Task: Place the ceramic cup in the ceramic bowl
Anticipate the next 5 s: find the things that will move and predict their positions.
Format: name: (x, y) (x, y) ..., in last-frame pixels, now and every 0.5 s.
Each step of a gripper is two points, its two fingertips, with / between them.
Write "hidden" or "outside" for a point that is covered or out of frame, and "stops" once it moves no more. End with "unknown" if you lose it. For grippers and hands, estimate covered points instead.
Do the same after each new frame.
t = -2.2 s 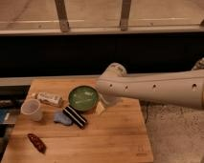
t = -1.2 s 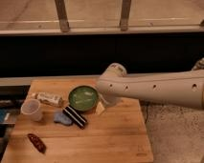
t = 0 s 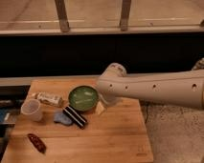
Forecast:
robot's right gripper: (99, 113)/(118, 99) (88, 107)/(106, 93) (70, 103)/(87, 88) (71, 103)/(87, 88) (65, 104)/(82, 88) (54, 100)/(69, 84) (39, 101)/(53, 83) (35, 103)/(48, 84) (32, 104)/(45, 86) (31, 104)/(44, 87) (29, 107)/(41, 91)

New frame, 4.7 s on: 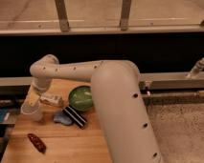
translucent white cup: (32, 110) (32, 110) (32, 110) (32, 110) (33, 110) (36, 104) (46, 93) (61, 85) (66, 86) (71, 86) (75, 89)
robot's right gripper: (31, 106)/(43, 89) (28, 108)/(39, 92) (26, 110)/(37, 94) (31, 107)/(36, 100) (35, 104)/(36, 103) (38, 98)/(38, 97) (48, 87)/(49, 86) (67, 79)/(68, 78) (75, 81)/(76, 80) (75, 81)/(76, 80) (81, 83)/(82, 83)

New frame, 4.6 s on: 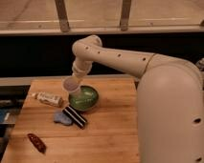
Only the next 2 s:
translucent white cup: (72, 87) (75, 89) (79, 91) (81, 93) (81, 93)
robot's right gripper: (76, 81)/(77, 80) (82, 84)/(83, 83) (84, 86)/(85, 86) (85, 89)/(88, 87) (80, 91)/(91, 85)

